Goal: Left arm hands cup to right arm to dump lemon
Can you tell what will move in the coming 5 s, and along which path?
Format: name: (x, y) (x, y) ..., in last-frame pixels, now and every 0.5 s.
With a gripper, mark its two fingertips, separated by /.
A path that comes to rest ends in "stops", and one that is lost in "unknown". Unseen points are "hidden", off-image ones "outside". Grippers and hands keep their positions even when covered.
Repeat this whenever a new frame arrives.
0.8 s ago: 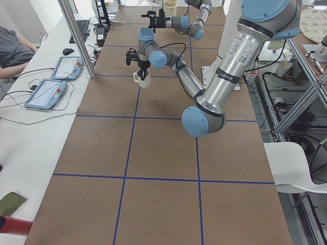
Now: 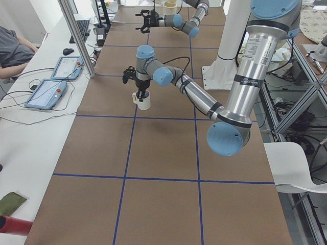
white mug: (143, 102) (147, 113) (149, 124) (150, 134) (150, 138) (151, 140) stops
robot's left gripper: (141, 104)/(141, 103) (143, 116)/(143, 115) (148, 124)/(148, 124) (149, 134)/(149, 134) (147, 140)/(147, 140) (146, 144)/(148, 136) (139, 148)/(145, 134) (131, 164)/(139, 149) (133, 172)/(141, 155) (137, 172)/(144, 155) (140, 173)/(147, 156)
robot's right gripper: (134, 28)/(134, 16) (128, 23)/(127, 11) (123, 17)/(122, 6) (124, 10)/(123, 3) (131, 7)/(130, 0) (135, 0)/outside outside outside (159, 2)/outside (164, 3)/outside (165, 4)/outside

